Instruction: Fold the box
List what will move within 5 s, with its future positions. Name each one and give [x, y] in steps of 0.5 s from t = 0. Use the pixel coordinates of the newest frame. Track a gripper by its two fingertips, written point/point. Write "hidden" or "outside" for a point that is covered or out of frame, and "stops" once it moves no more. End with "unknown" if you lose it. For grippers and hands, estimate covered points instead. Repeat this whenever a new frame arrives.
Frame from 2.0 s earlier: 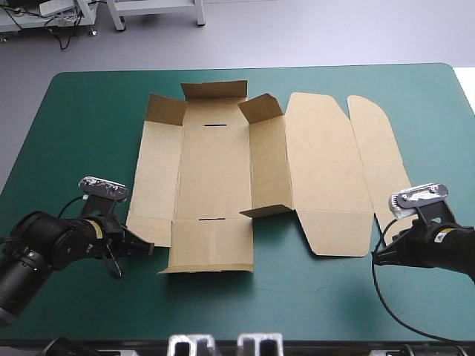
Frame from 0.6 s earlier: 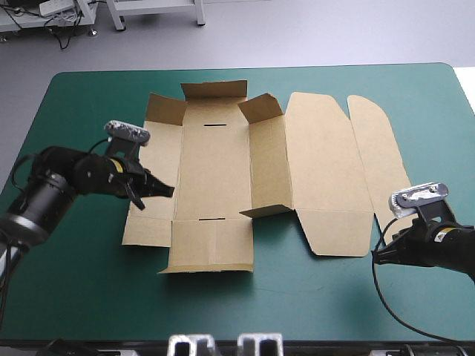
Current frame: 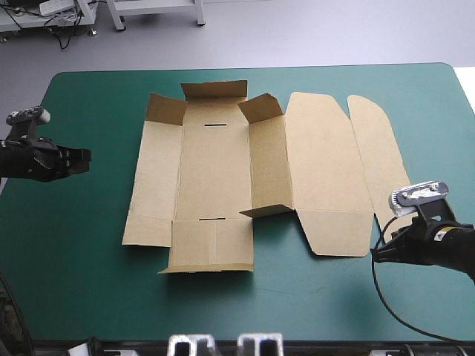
brown cardboard box: [267, 175] [267, 175] [267, 175] [268, 174] [277, 181] [288, 191] [296, 202] [258, 228] [266, 227] [270, 230] [265, 232]
left gripper: [91, 152]/[89, 168] [125, 189]/[106, 200] [162, 193]/[144, 203] [161, 196]/[151, 201] [170, 184]/[162, 184] [183, 166]/[176, 161] [194, 148]/[188, 137] [196, 151]/[185, 114] [206, 159]/[189, 72] [203, 179]/[185, 89] [199, 189]/[189, 102]
right gripper: [371, 250]/[374, 262] [371, 250]/[374, 262] [371, 250]/[374, 262] [371, 250]/[373, 262] [371, 232]/[374, 244] [373, 207]/[375, 218] [374, 179]/[376, 191] [374, 131]/[376, 144] [358, 92]/[360, 103] [346, 69]/[348, 79] [335, 70]/[337, 80]

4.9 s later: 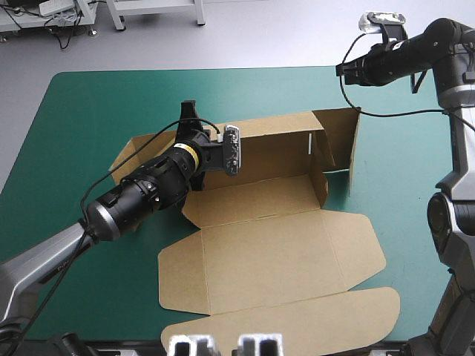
brown cardboard box: [265, 231] [264, 232] [264, 234] [263, 234] [263, 234] [255, 235] [241, 236] [240, 235] [246, 229] [248, 224] [248, 223]
left gripper: [198, 188]/[189, 102] [200, 189]/[194, 103] [202, 191]/[199, 104] [204, 191]/[203, 105] [204, 191]/[203, 105] [202, 191]/[202, 104] [202, 190]/[202, 103] [206, 186]/[207, 100] [209, 180]/[202, 93] [208, 180]/[195, 94] [208, 181]/[192, 96]
right gripper: [335, 66]/[337, 76] [334, 91]/[336, 101] [332, 116]/[334, 126] [330, 139]/[333, 147] [329, 155]/[334, 155] [323, 173]/[333, 162] [311, 189]/[328, 170] [306, 196]/[323, 177] [303, 188]/[320, 172] [297, 179]/[318, 166] [304, 172]/[316, 165]

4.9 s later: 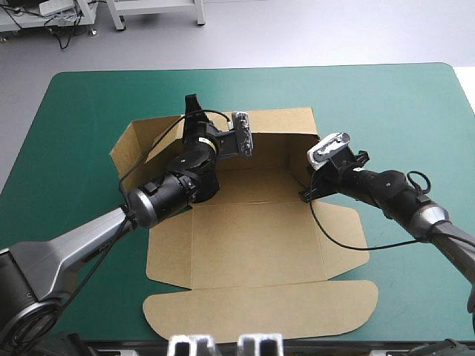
brown cardboard box: [247, 223] [251, 224] [264, 227] [277, 231] [288, 234] [292, 235] [289, 231] [286, 227] [285, 218] [288, 203] [292, 184]
left gripper: [208, 180]/[191, 95] [211, 185]/[198, 100] [196, 163]/[185, 112] [180, 141]/[171, 124] [162, 123]/[156, 133] [139, 119]/[135, 129] [134, 119]/[131, 129] [129, 119]/[127, 128] [122, 119]/[120, 129] [112, 120]/[110, 129] [118, 122]/[117, 131]
right gripper: [304, 172]/[316, 165] [306, 171]/[317, 164] [311, 173]/[321, 166] [316, 175]/[326, 169] [321, 171]/[331, 168] [328, 154]/[339, 159] [326, 152]/[340, 155] [325, 150]/[341, 151] [326, 140]/[342, 142] [330, 123]/[343, 128] [342, 107]/[353, 113]

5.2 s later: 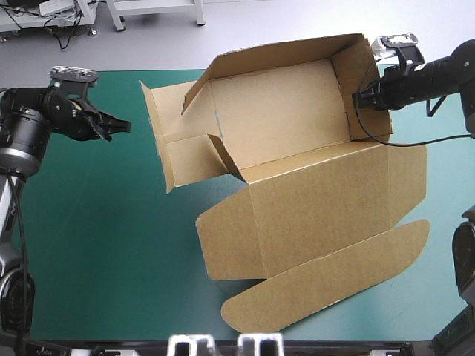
brown cardboard box: [295, 171] [301, 172] [305, 167] [307, 162] [306, 159] [300, 154] [287, 151] [279, 165] [284, 197] [277, 212] [277, 214]
left gripper: [131, 123]/[129, 131] [182, 121]/[180, 128] [195, 109]/[194, 115] [210, 101]/[210, 105] [225, 98]/[225, 103] [226, 92]/[225, 99] [234, 88]/[224, 99] [232, 106]/[204, 114] [240, 131]/[205, 139] [241, 142]/[205, 147] [241, 146]/[206, 150]
right gripper: [353, 99]/[364, 104] [354, 99]/[364, 105] [354, 93]/[365, 99] [352, 89]/[363, 94] [344, 86]/[356, 92] [340, 84]/[352, 89] [330, 83]/[342, 89] [318, 95]/[332, 101] [314, 121]/[333, 129] [300, 141]/[326, 146] [300, 142]/[326, 148]

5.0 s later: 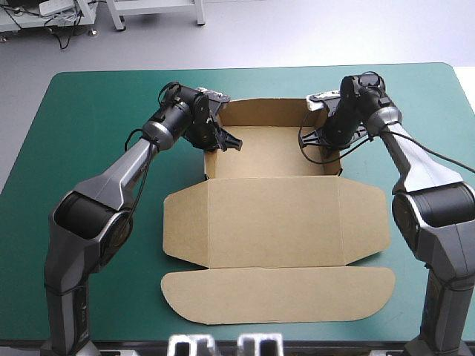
brown cardboard box: [277, 214] [278, 214] [278, 214] [278, 214] [286, 208] [309, 192] [332, 177] [354, 175] [376, 174] [397, 172] [397, 172]
left gripper: [241, 145]/[206, 150] [238, 153]/[208, 156] [220, 140]/[200, 145] [202, 126]/[191, 133] [186, 134]/[181, 142] [172, 177]/[167, 185] [157, 219]/[154, 227] [157, 217]/[154, 225] [157, 215]/[154, 223] [157, 213]/[154, 221] [162, 205]/[158, 215]
right gripper: [300, 142]/[327, 148] [299, 144]/[320, 149] [301, 133]/[318, 140] [303, 121]/[316, 130] [313, 112]/[326, 122] [336, 107]/[352, 116] [358, 102]/[378, 109] outside outside outside [420, 62]/[423, 72]

